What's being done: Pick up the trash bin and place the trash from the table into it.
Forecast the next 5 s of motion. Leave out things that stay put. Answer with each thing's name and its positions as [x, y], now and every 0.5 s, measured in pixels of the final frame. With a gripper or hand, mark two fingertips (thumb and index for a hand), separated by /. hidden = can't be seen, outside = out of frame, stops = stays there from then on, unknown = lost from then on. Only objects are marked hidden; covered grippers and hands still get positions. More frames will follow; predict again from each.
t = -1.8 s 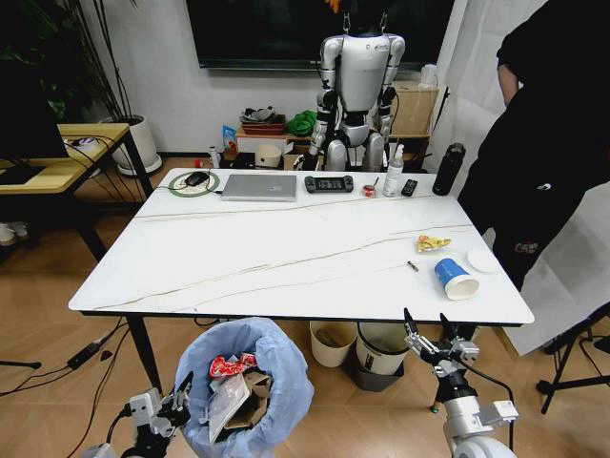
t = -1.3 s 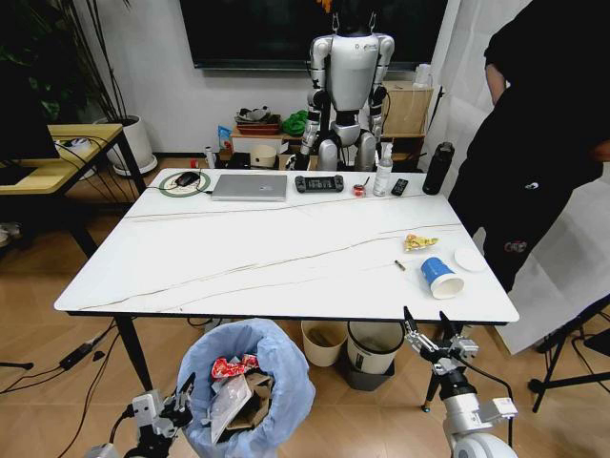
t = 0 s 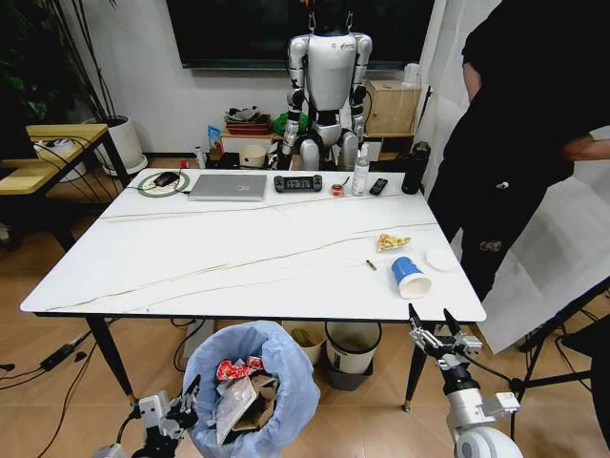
blue paper cup: [410, 278] [404, 278] [405, 278] [406, 276] [406, 274] [393, 277] [325, 300] [256, 322] [218, 349] [222, 370] [222, 371]
robot's right gripper: [443, 311]/[413, 308] [435, 306]/[405, 305] [417, 290]/[388, 290] [409, 282]/[387, 282] [402, 279]/[395, 279] [403, 279]/[402, 279] [356, 283]/[356, 283] [254, 352]/[254, 352] [230, 356]/[230, 356] [253, 343]/[245, 365] [328, 250]/[301, 264]

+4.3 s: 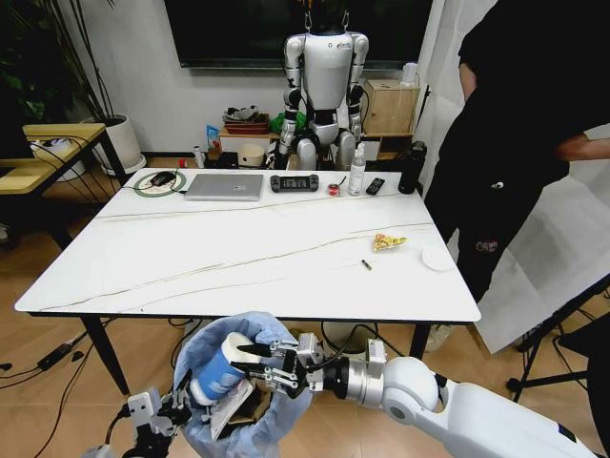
small battery: [366, 265] hidden hidden hidden [365, 265] [351, 252] [305, 266] [248, 307] [251, 332] hidden hidden
robot's right gripper: [244, 352]/[239, 365] [282, 287]/[264, 310] [357, 245]/[330, 254] [373, 258]/[350, 265] [371, 265]/[362, 268] [367, 271]/[367, 271] [305, 248]/[304, 248] [257, 338]/[257, 338] [262, 342]/[262, 342] [269, 323]/[259, 343] [361, 222]/[335, 233]

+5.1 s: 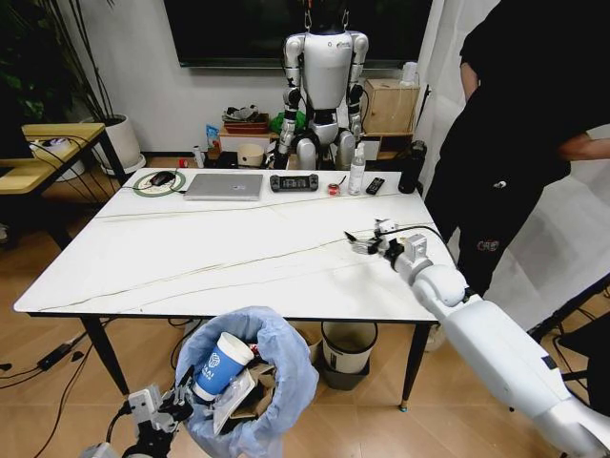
yellow snack wrapper: hidden [388, 242] [388, 242] [387, 242] [385, 241] [383, 239] [382, 237] [331, 209] [251, 284] [227, 307] [220, 328]
robot's right gripper: [373, 222]/[346, 233] [398, 235]/[375, 249] [401, 236]/[378, 253] [404, 236]/[381, 252] [404, 235]/[383, 249] [396, 241]/[387, 247] [391, 246]/[390, 246] [357, 219]/[357, 219] [263, 293]/[262, 294] [255, 318]/[255, 319] [245, 336]/[245, 336]

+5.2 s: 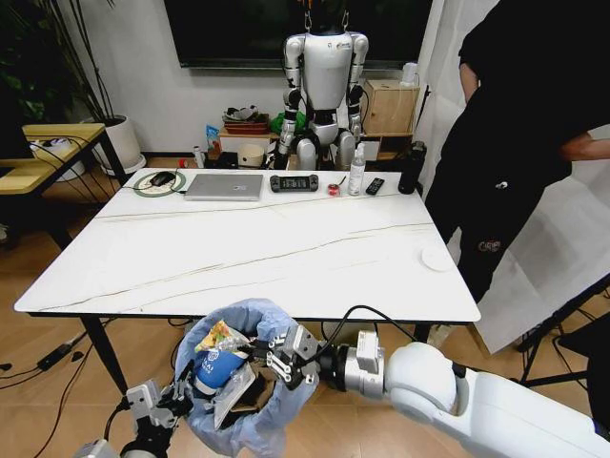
yellow snack wrapper: [217, 339] [214, 380] [216, 387] [217, 388] [217, 388] [215, 387] stops
white cup lid: [437, 259] [437, 259] hidden [437, 259] [437, 259] [437, 259] [436, 258] [434, 256] [395, 244] [320, 247] [225, 317]
robot's right gripper: [244, 348]/[244, 348] [252, 342]/[243, 364] [303, 247]/[274, 271] [408, 201]/[378, 209] [423, 243]/[396, 248] [435, 256]/[408, 260] [434, 258]/[414, 260] [425, 260]/[420, 260] [413, 251]/[413, 251] [301, 250]/[301, 250] [216, 332]/[216, 332]

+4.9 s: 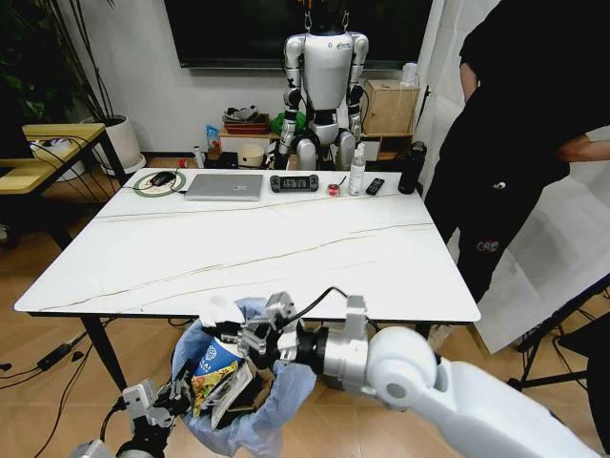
trash bin with blue liner: [244, 376] [244, 375] [244, 376] [242, 381] [236, 396] [236, 402] [234, 403] [231, 404] [234, 408] [231, 416] [223, 419]
blue paper cup: [220, 358] [220, 357] [219, 359] [217, 364] [215, 377] [215, 382] [214, 385] [213, 387] [217, 391] [214, 402] [206, 407]
yellow snack wrapper: [212, 385] [212, 385] [211, 386] [209, 393] [205, 410] [205, 416] [204, 418] [203, 419] [207, 423] [203, 434] [195, 438]
white cup lid: [222, 317] [234, 321] [233, 337] [234, 348] [231, 365] [231, 369] [232, 369] [232, 368] [233, 377] [227, 389] [219, 393]
human hand: outside outside outside [540, 210]/[543, 218] outside outside outside outside [547, 52]/[544, 60] outside outside
robot's left gripper: [187, 363]/[187, 363] [188, 362]/[188, 362] [187, 362]/[188, 362] [186, 371]/[186, 371] [181, 392]/[181, 392] [185, 391]/[185, 391] [181, 397]/[181, 397] [182, 393]/[182, 393] [185, 399]/[186, 399] [181, 416]/[181, 416] [172, 421]/[172, 421]
robot's right gripper: [210, 326]/[210, 326] [223, 330]/[223, 330] [229, 329]/[216, 344] [292, 254]/[262, 273] [412, 256]/[380, 263] [502, 315]/[461, 314] [509, 328]/[467, 327] stops

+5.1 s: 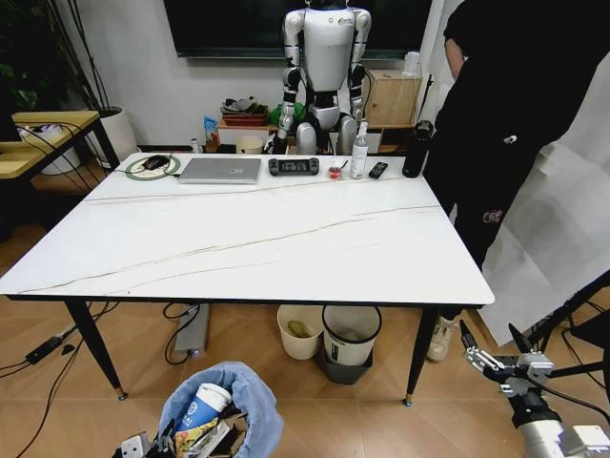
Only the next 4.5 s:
trash bin with blue liner: [221, 419] [215, 413] [217, 414] [217, 419] [215, 419] [213, 419] [211, 418] stops
white cup lid: [217, 394] [212, 388] [213, 390] [213, 394] [210, 394] [208, 395] [206, 394] stops

